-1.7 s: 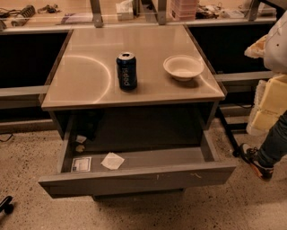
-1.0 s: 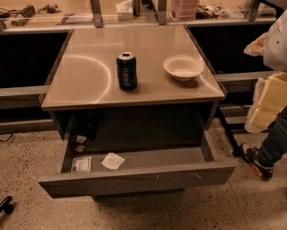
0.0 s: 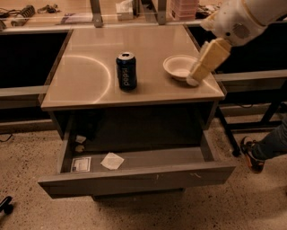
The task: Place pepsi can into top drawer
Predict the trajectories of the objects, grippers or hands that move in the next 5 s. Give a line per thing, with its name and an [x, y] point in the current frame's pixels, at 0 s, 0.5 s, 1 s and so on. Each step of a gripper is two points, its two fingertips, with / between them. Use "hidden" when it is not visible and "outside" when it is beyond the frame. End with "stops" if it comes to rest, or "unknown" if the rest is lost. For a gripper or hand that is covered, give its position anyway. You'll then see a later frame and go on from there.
blue pepsi can: [127, 71] [127, 71] [127, 71] [127, 71] [127, 71] [127, 71] [127, 71] [127, 70] [127, 70] [126, 73] [126, 81]
robot gripper: [191, 83]/[201, 25] [173, 71]/[188, 19] [159, 69]/[174, 20] [146, 72]/[159, 26] [135, 75]/[146, 31] [127, 79]/[137, 37] [122, 83]/[132, 41] [120, 79]/[125, 51] [119, 76]/[122, 55] [119, 78]/[122, 58] [118, 87]/[121, 65]

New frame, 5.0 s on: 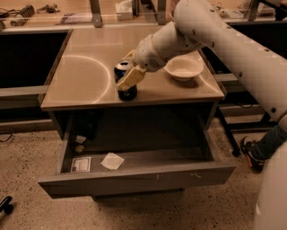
blue pepsi can: [126, 81] [125, 94] [128, 110] [134, 127] [139, 143] [141, 143] [143, 143] [147, 142] [150, 141] [153, 141] [154, 141]
robot gripper: [118, 87]/[121, 65] [117, 103]/[120, 77] [119, 120]/[123, 93] [124, 137]/[128, 110] [129, 154]/[132, 128] [131, 154]/[134, 128] [134, 154]/[136, 128] [138, 152]/[139, 128] [141, 151]/[144, 129] [143, 151]/[147, 130] [144, 150]/[148, 129]

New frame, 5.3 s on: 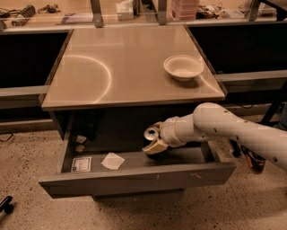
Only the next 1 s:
robot gripper: [144, 150]/[148, 129] [145, 153]/[150, 126] [149, 163]/[157, 115]

